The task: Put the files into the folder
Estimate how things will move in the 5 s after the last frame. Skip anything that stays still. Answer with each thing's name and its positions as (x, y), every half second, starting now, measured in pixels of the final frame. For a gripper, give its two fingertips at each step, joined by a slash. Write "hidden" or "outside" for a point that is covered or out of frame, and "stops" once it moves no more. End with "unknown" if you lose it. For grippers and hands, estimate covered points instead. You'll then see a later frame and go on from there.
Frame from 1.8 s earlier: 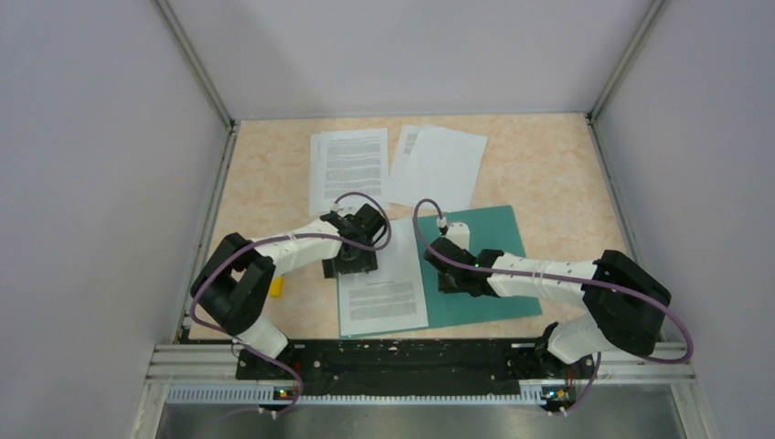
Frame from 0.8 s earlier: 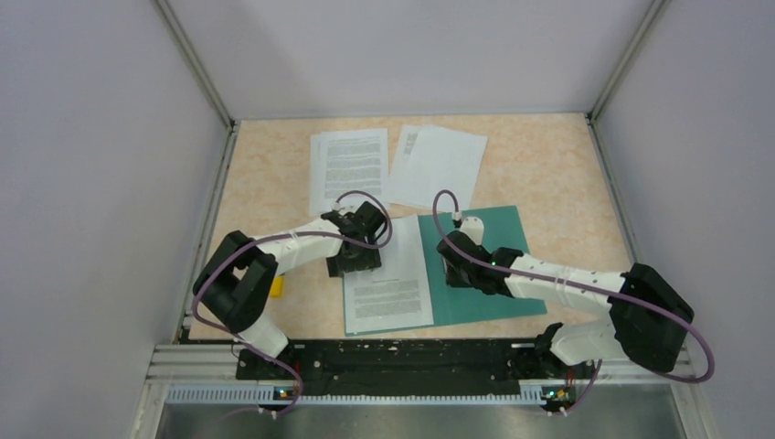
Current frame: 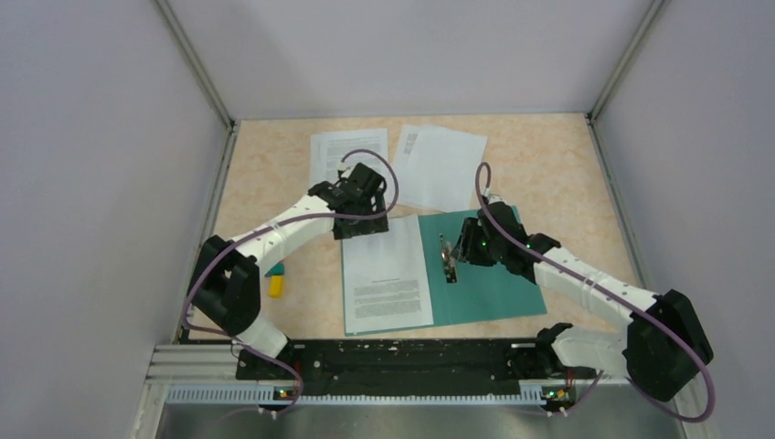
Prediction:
blank white sheet: (441, 169) (441, 169) (441, 169) (438, 169) (425, 171) (417, 173) (417, 173) (417, 173) (409, 175) stops
printed text sheet: (427, 167) (427, 167) (427, 167) (427, 168) (420, 171) (409, 175) (409, 175) (409, 175) (405, 177) (398, 182) (396, 183)
robot's left gripper: (350, 235)/(380, 229) (341, 174)/(369, 162) (343, 157)/(368, 145) (294, 167)/(316, 148) (307, 171)/(327, 152) (309, 173)/(330, 155) (302, 173)/(324, 157) (304, 178)/(327, 163) stops
robot's right gripper: (453, 252)/(466, 254) (463, 170)/(486, 182) (462, 150)/(485, 163) (453, 143)/(476, 154) (429, 143)/(452, 153) (424, 145)/(448, 154) (434, 149)/(456, 156) (428, 149)/(448, 155) (413, 153)/(429, 160) (412, 163)/(424, 171) (412, 169)/(423, 175)

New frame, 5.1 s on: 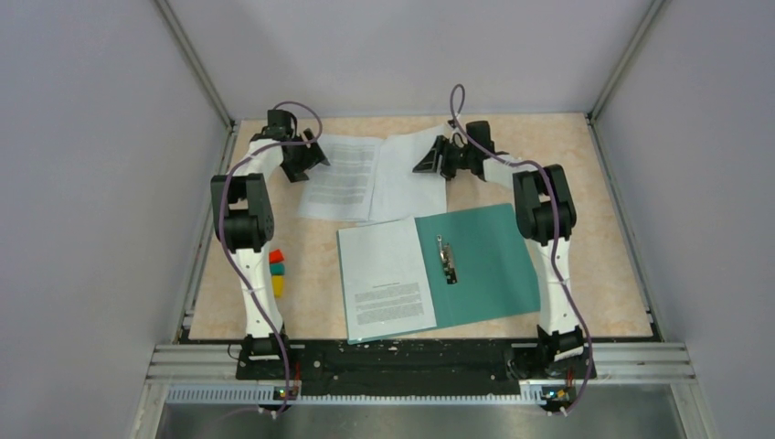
blank white sheet: (409, 172) (405, 159) (419, 156) (445, 179) (466, 215) (487, 251) (485, 254) stops
robot's left gripper: (309, 178)/(328, 164) (304, 179)/(323, 167) (299, 180)/(317, 167) (308, 180)/(329, 165) (351, 198)/(373, 188) (364, 213)/(385, 205) stops
robot's right gripper: (413, 171)/(420, 176) (415, 153)/(415, 153) (424, 144)/(424, 144) (506, 182)/(506, 182) (516, 236)/(516, 236) (505, 236)/(505, 236) (495, 234)/(495, 234) (493, 237)/(493, 237) stops

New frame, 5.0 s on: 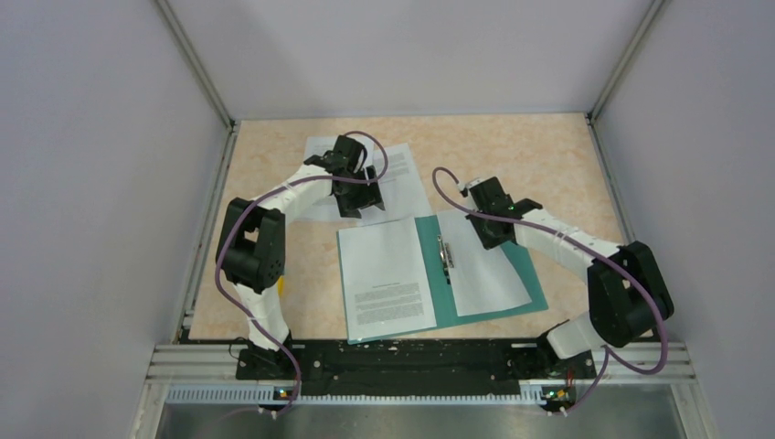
printed text sheet: (334, 178) (334, 178) (334, 178) (334, 178) (335, 178) (346, 176) (370, 170) (378, 166) (376, 161) (374, 156) (371, 142)
robot's left gripper: (361, 216)/(383, 208) (361, 217)/(383, 209) (355, 206)/(379, 197) (323, 188)/(347, 173) (293, 179)/(316, 161) (301, 190)/(323, 174) (348, 191)/(372, 177) (345, 192)/(367, 179) (348, 189)/(369, 178) (351, 187)/(370, 177) (349, 176)/(368, 164)
robot's right gripper: (489, 241)/(490, 240) (480, 241)/(509, 228) (486, 218)/(520, 208) (439, 187)/(471, 183) (403, 174)/(430, 172) (398, 174)/(424, 175) (398, 174)/(424, 175) (394, 177)/(419, 178) (383, 178)/(405, 181) (381, 177)/(395, 181) (387, 174)/(387, 174)

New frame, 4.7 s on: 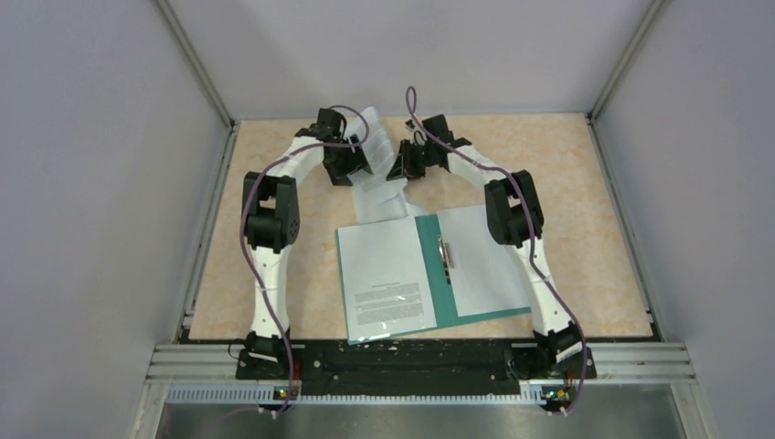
printed text sheet: (373, 154) (370, 131) (359, 80) (356, 74) (361, 78) (383, 90) (391, 116) (394, 117) (391, 113) (394, 112) (388, 85)
printed text sheet: (384, 184) (383, 171) (378, 139) (378, 135) (382, 137) (385, 139) (386, 140) (386, 141) (386, 137) (390, 127) (394, 119)
robot's left gripper: (352, 184)/(371, 173) (333, 160)/(352, 146) (331, 125)/(348, 115) (337, 109)/(348, 108) (353, 108)/(356, 109) (372, 127)/(372, 127) (363, 152)/(363, 152) (365, 151)/(365, 151) (365, 151)/(365, 151) (363, 140)/(363, 140) (365, 119)/(365, 119)
robot's right gripper: (386, 180)/(389, 181) (386, 162)/(386, 162) (381, 118)/(381, 118) (388, 112)/(388, 112) (396, 125)/(396, 125) (413, 139)/(424, 125) (445, 136)/(453, 108) (448, 152)/(441, 114) (431, 142)/(424, 109) (426, 144)/(422, 134) (424, 114)/(424, 114)

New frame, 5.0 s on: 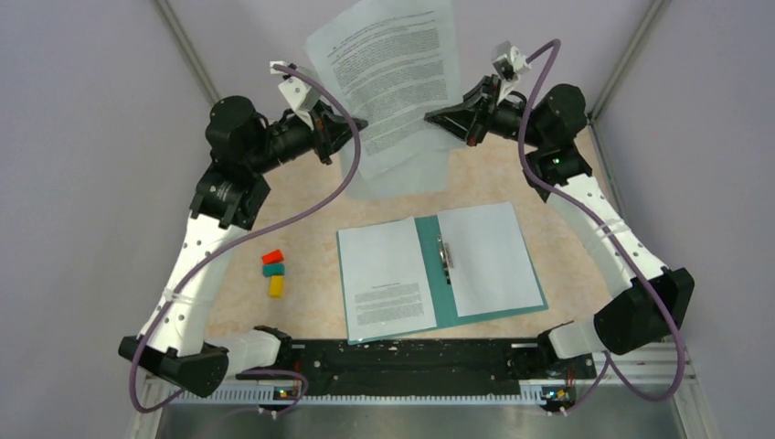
printed text sheet: (387, 82) (402, 94) (416, 107) (414, 128) (410, 144) (403, 141) (394, 136) (387, 131) (396, 133) (413, 142) (436, 166)
printed text sheet: (395, 119) (403, 122) (411, 125) (412, 138) (409, 149) (402, 143) (394, 139) (387, 132) (396, 134) (413, 142) (436, 166)
robot's left gripper: (366, 119)/(366, 119) (385, 123)/(385, 123) (392, 124)/(392, 124) (392, 125)/(395, 127) (388, 134)/(392, 137) (392, 134)/(392, 134) (370, 118)/(370, 118) (370, 113)/(370, 113) (376, 112)/(376, 112) (380, 107)/(380, 107) (432, 164)/(432, 164)
robot's right gripper: (425, 114)/(425, 114) (421, 120)/(422, 118) (427, 126)/(431, 120) (424, 128)/(428, 123) (423, 132)/(426, 127) (422, 132)/(427, 124) (443, 125)/(449, 91) (419, 161)/(421, 130) (421, 146)/(425, 133) (421, 125)/(421, 125) (475, 194)/(475, 194)

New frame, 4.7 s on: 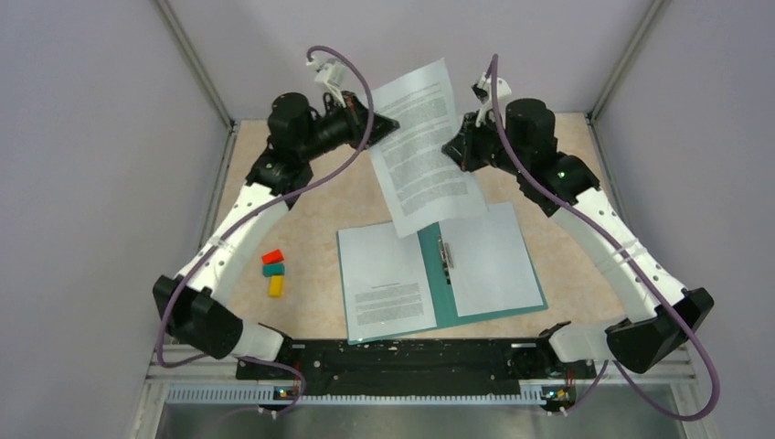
open teal folder: (438, 273) (438, 273) (438, 273) (438, 273) (438, 273) (438, 273) (435, 270) (422, 264) (416, 261) stops
blank white sheet: (489, 258) (489, 258) (489, 258) (489, 258) (489, 258) (489, 258) (487, 262) (474, 261) (468, 261) stops
printed text sheet: (424, 149) (447, 181) (471, 213) (495, 245) (493, 244) (492, 248) (486, 256) (471, 256) (464, 256) stops
printed text sheet: (424, 149) (447, 181) (471, 213) (495, 245) (493, 244) (492, 248) (486, 256) (471, 256) (464, 256) stops
robot's left gripper: (398, 122)/(398, 122) (455, 194)/(455, 194) (470, 202)/(471, 202) (457, 202)/(465, 202) (406, 198)/(415, 196) (384, 236)/(388, 235) (382, 238)/(385, 238) (371, 228)/(374, 227) (367, 226)/(369, 225) stops
robot's right gripper: (443, 147)/(443, 147) (500, 221)/(500, 221) (512, 231)/(513, 231) (518, 236)/(518, 236) (510, 234)/(510, 234) (506, 241)/(506, 241) (501, 246)/(501, 246) (488, 248)/(488, 248) (478, 250)/(478, 250) (478, 254)/(478, 254) (472, 255)/(495, 256)

